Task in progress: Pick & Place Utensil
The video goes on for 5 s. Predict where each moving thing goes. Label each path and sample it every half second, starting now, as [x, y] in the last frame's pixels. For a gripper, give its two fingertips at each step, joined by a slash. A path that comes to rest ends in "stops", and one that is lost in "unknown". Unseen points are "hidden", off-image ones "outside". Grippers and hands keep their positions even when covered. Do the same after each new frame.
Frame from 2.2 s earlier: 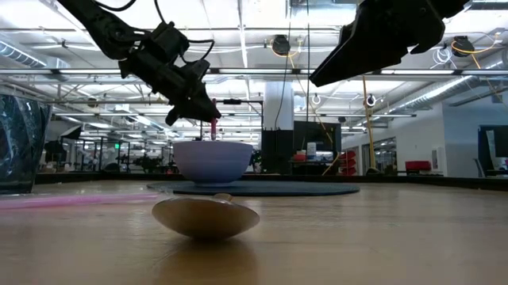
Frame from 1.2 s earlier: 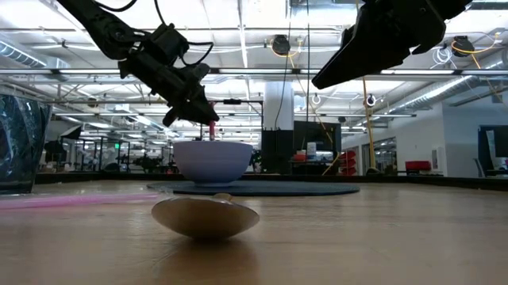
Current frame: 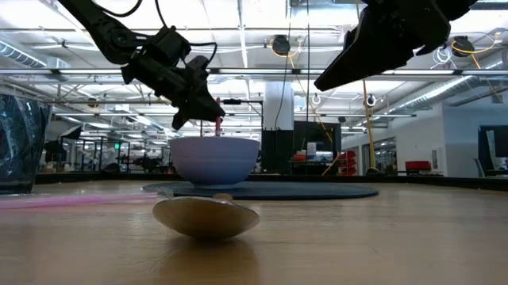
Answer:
red-handled utensil: [217, 133] [218, 129] [217, 139] [220, 142] hidden hidden hidden [217, 151] stops
robot's left gripper: [223, 118]/[224, 114] [224, 106]/[225, 101] [225, 127]/[226, 122] [226, 133]/[227, 128] [216, 152]/[220, 144] [224, 141]/[225, 136] [224, 142]/[227, 133] [226, 141]/[231, 128] [224, 136]/[230, 125] [205, 77]/[210, 66] outside

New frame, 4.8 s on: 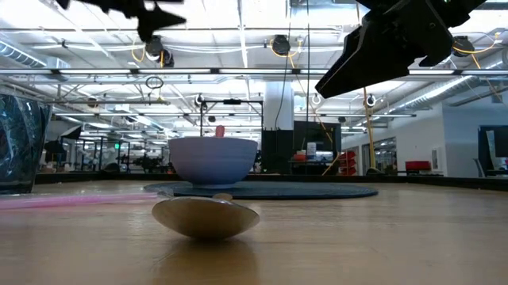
yellow-handled spoon: [207, 216] [207, 216] [207, 216] [207, 216] [207, 216] [207, 216] [205, 215] [187, 215] [73, 216] [43, 213] [39, 210]
wrapped pink straw: [79, 199] [79, 199] [79, 199] [79, 199] [79, 199] [79, 199] [79, 199] [79, 199] [73, 198] [69, 197] [66, 196]
robot's left gripper: [187, 21]/[184, 3] outside [154, 4]/outside [198, 69]/[171, 36] [242, 116]/[219, 103] [260, 163]/[250, 158] [250, 188]/[237, 187] [214, 209]/[193, 213] [132, 218]/[83, 222] [133, 168]/[106, 163] [56, 177]/[39, 170]
robot's right gripper: [323, 87]/[319, 84] [316, 67]/[307, 68] [335, 57]/[313, 66] [340, 56]/[315, 67] [364, 93]/[338, 99] [376, 109]/[350, 112] [372, 108]/[348, 112] [372, 108]/[348, 111] [371, 107]/[347, 111] [367, 101]/[344, 106] [365, 99]/[342, 104]

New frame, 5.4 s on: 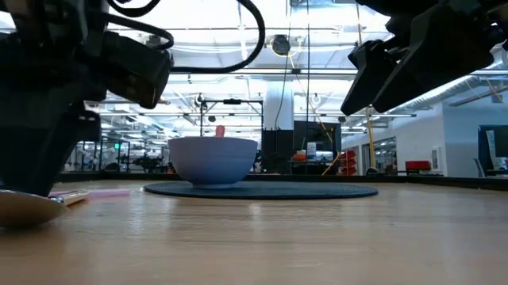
yellow-handled spoon: [36, 207] [45, 208] [54, 208] [63, 207] [72, 205] [82, 204] [93, 203] [99, 202] stops
robot's left gripper: [34, 200]/[15, 189] [33, 214]/[18, 195] [81, 210]/[103, 189] [79, 224]/[102, 218] [101, 222]/[107, 221] [95, 224]/[88, 226] [109, 219]/[99, 220] [145, 209]/[127, 207] [157, 221]/[140, 230] [137, 233]/[108, 248] [88, 228]/[41, 240]

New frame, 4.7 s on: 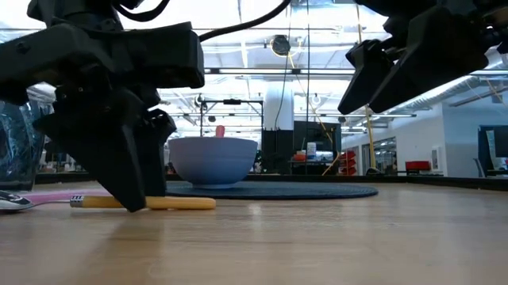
yellow-handled spoon: [99, 202] [99, 202] [94, 201] [92, 200] [104, 165] [166, 80] [204, 61] [225, 65] [218, 85] [210, 105] [210, 125]
robot's left gripper: [119, 236]/[85, 251] [94, 223]/[50, 234] [74, 227]/[64, 229] [76, 226]/[67, 228] [128, 176]/[122, 177] [195, 73]/[194, 71] [219, 27]/[222, 26] [243, 53]/[246, 51] [223, 80]/[225, 78] [211, 90]/[214, 87] [213, 111]/[216, 108]
robot's right gripper: [366, 98]/[341, 103] [365, 98]/[341, 102] [366, 98]/[341, 102] [366, 98]/[341, 102] [366, 98]/[341, 103] [373, 112]/[349, 116] [363, 99]/[339, 105] [359, 91]/[334, 98] [358, 92]/[333, 97] [339, 83]/[318, 89] [338, 82]/[317, 87]

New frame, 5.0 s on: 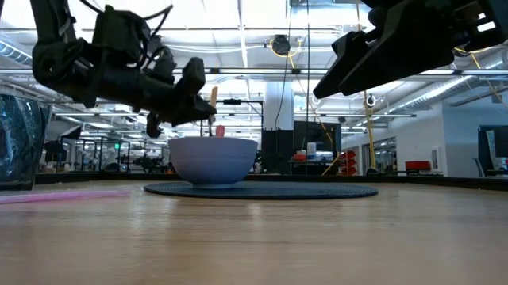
yellow-handled spoon: [210, 125] [210, 131] [210, 151] stops
robot's left gripper: [213, 111]/[216, 108] [213, 118]/[215, 116] [209, 128]/[214, 123] [210, 126]/[213, 124] [218, 78]/[220, 76] [191, 48]/[191, 48] [156, 42]/[155, 40] [98, 41]/[95, 37] [56, 72]/[53, 69] [20, 72]/[1, 59] outside
robot's right gripper: [338, 82]/[317, 87] [338, 82]/[317, 87] [338, 82]/[318, 87] [338, 82]/[318, 88] [338, 83]/[318, 89] [332, 85]/[314, 91] [315, 83]/[302, 87] [310, 88]/[299, 91] [306, 91]/[296, 93] stops

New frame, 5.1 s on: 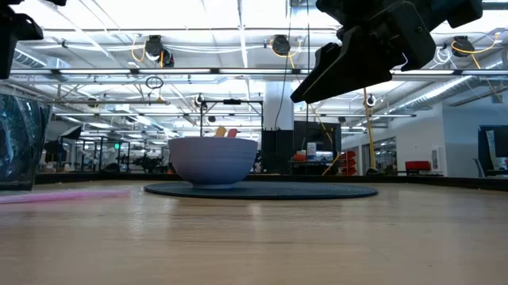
blue faceted tumbler: [14, 142] [14, 142] [7, 142] [34, 119] [86, 80] [151, 90] [204, 102] [205, 118] [207, 116] [210, 129] [215, 133]
robot's left gripper: outside outside outside outside [61, 54]/[60, 54] [128, 77]/[127, 76] [169, 71]/[168, 70] [172, 84]/[169, 83] [175, 76]/[171, 75] [192, 80]/[169, 72] [201, 30]/[182, 20]
robot's right gripper: [305, 92]/[296, 93] [305, 92]/[296, 94] [305, 92]/[296, 94] [305, 92]/[296, 94] [305, 92]/[296, 93] [310, 88]/[299, 89] [346, 60]/[331, 69] [356, 54]/[338, 64] [355, 54]/[337, 64] [355, 54]/[338, 64] [348, 33]/[329, 48]

